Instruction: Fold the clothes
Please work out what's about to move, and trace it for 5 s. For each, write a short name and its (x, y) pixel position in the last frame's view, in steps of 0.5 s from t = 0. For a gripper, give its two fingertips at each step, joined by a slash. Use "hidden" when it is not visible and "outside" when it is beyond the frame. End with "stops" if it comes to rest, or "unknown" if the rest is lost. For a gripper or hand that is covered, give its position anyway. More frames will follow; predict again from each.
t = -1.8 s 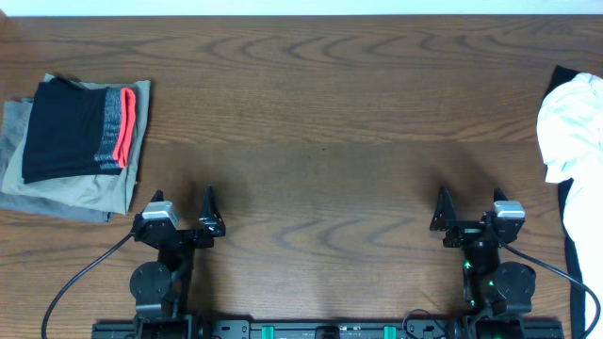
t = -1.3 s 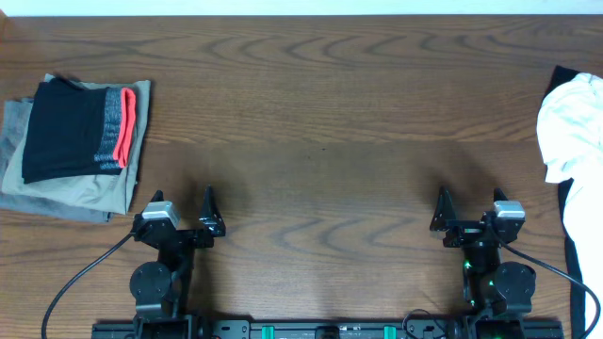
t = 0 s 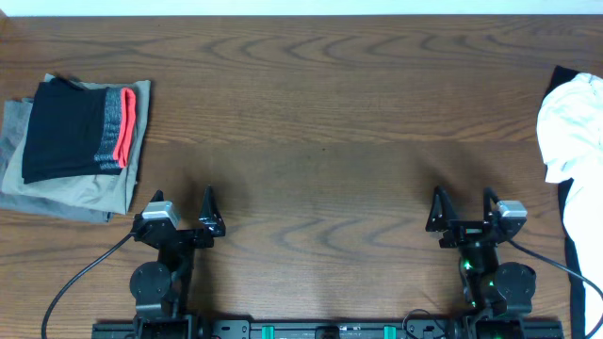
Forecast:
white printed t-shirt: (579, 169) (579, 169) (579, 169) (579, 169) (579, 169) (579, 169) (579, 168) (579, 167) (582, 157) (587, 136) (553, 130)
robot's right gripper: (439, 187)/(483, 188) (436, 185)/(479, 177) (515, 131)/(574, 152) (580, 96)/outside outside outside outside outside outside outside (563, 40)/(563, 40)

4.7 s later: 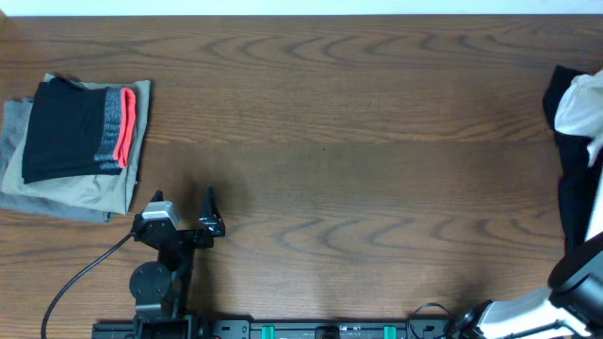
white printed t-shirt: (588, 127) (529, 132) (435, 134) (365, 145) (332, 169) (322, 163) (318, 160) stops
robot's left gripper: (160, 195)/(208, 193) (160, 195)/(208, 193) (160, 195)/(208, 193) (160, 195)/(208, 193) (160, 195)/(208, 193) (160, 195)/(208, 193) (160, 195)/(208, 193) (159, 195)/(207, 193) (181, 185)/(228, 197) (209, 159)/(251, 175) (220, 208)/(263, 197)
robot's right gripper: outside (467, 33)/(467, 33) (301, 103)/(302, 103) (299, 93)/(299, 93) (283, 108)/(283, 108) (278, 67)/(309, 53) (365, 70)/(413, 63) (423, 110)/(474, 118) (436, 139)/(485, 154) (432, 139)/(479, 154) (431, 133)/(478, 148)

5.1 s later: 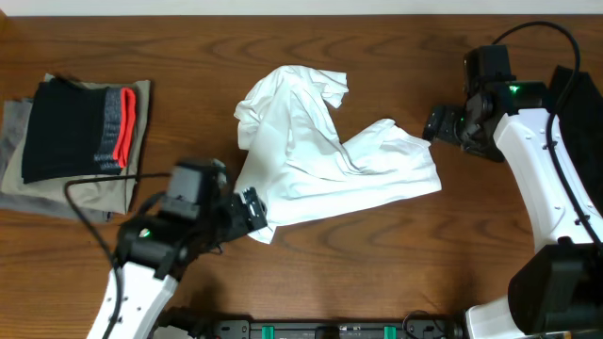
robot's left gripper: (222, 228)/(265, 211) (226, 244)/(266, 219) (231, 252)/(266, 229) (233, 257)/(267, 236) (233, 256)/(269, 234) (240, 252)/(265, 239) (258, 241)/(259, 241) (247, 239)/(248, 238) stops
robot's right gripper: (431, 132)/(478, 148) (431, 131)/(478, 147) (431, 130)/(478, 146) (431, 129)/(478, 146) (431, 138)/(478, 154) (431, 144)/(478, 160) (451, 155)/(493, 175) (436, 173)/(467, 193) (427, 181)/(459, 203) (430, 173)/(456, 194) (428, 168)/(450, 187)

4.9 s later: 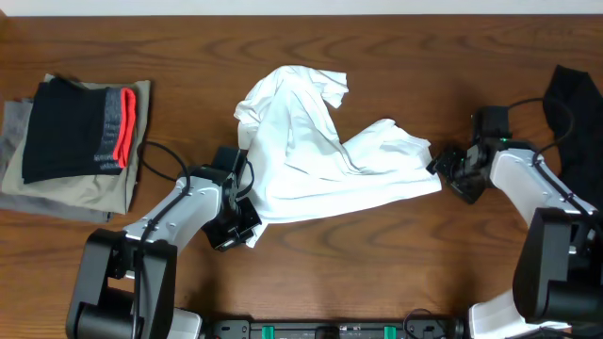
white printed t-shirt: (318, 160) (318, 160) (318, 160) (318, 161) (320, 161) (334, 145) (368, 134) (374, 105) (379, 77) (395, 85) (411, 93)
robot's left gripper: (247, 239)/(248, 238) (247, 239)/(248, 239) (247, 239)/(248, 239) (247, 239)/(248, 239) (238, 245)/(239, 244) (228, 171)/(229, 171) (182, 122)/(183, 121) (200, 31)/(201, 30) outside (184, 28)/(213, 16) (282, 64)/(312, 60)
robot's right gripper: (430, 168)/(453, 188) (427, 170)/(443, 183) (430, 174)/(443, 184) (433, 178)/(434, 179) (444, 194)/(444, 194) (494, 119)/(494, 119) (575, 60)/(575, 60) (589, 16)/(589, 16) outside outside (569, 45)/(572, 47)

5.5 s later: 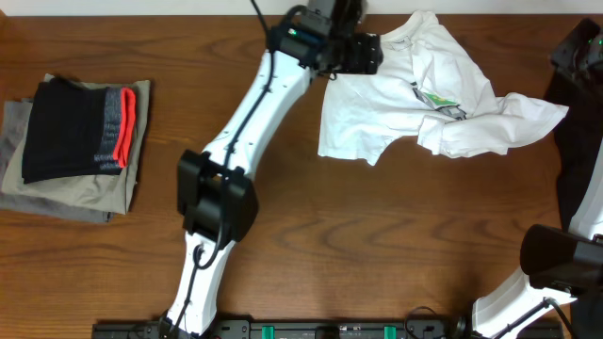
white printed t-shirt: (427, 101) (427, 101) (427, 101) (427, 101) (427, 101) (427, 101) (427, 101) (427, 101) (427, 101) (400, 107) (354, 119)
robot's left gripper: (353, 57)/(387, 59) (384, 53)/(415, 59) (416, 71)/(446, 80) (376, 83)/(408, 87) (256, 66)/(287, 57) (240, 69)/(273, 58) (238, 74)/(272, 63) (238, 75)/(272, 65) (238, 76)/(271, 66) (236, 80)/(267, 72) (166, 81)/(200, 64)
robot's right gripper: (567, 61)/(586, 75) (532, 60)/(554, 75) (525, 62)/(547, 75) (518, 54)/(540, 65) (437, 78)/(454, 83) (421, 85)/(435, 87) (415, 77)/(430, 78) (420, 76)/(434, 78) (426, 85)/(426, 85) (384, 61)/(384, 61) (294, 98)/(294, 98)

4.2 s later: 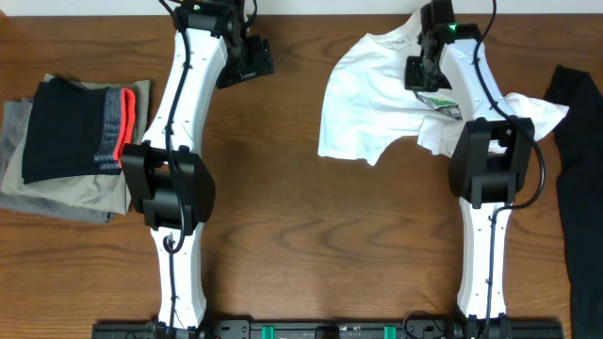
white printed t-shirt: (427, 101) (382, 112) (336, 123) (309, 130) stops
robot's left gripper: (239, 78)/(270, 69) (215, 72)/(249, 61) (153, 88)/(187, 70) (154, 113)/(189, 95) (199, 146)/(234, 134) (217, 169)/(249, 159) (228, 182)/(257, 169) (235, 184)/(256, 173) (242, 178)/(250, 174) (246, 174)/(247, 174) (246, 174)/(247, 174)
robot's right gripper: (419, 85)/(419, 85) (352, 72)/(352, 72) (255, 124)/(256, 124) (278, 114)/(304, 112) (361, 89)/(391, 93) (385, 99)/(420, 101) (385, 107)/(421, 107) (368, 115)/(403, 113) (364, 117)/(398, 115) (348, 139)/(380, 136) (309, 182)/(331, 179)

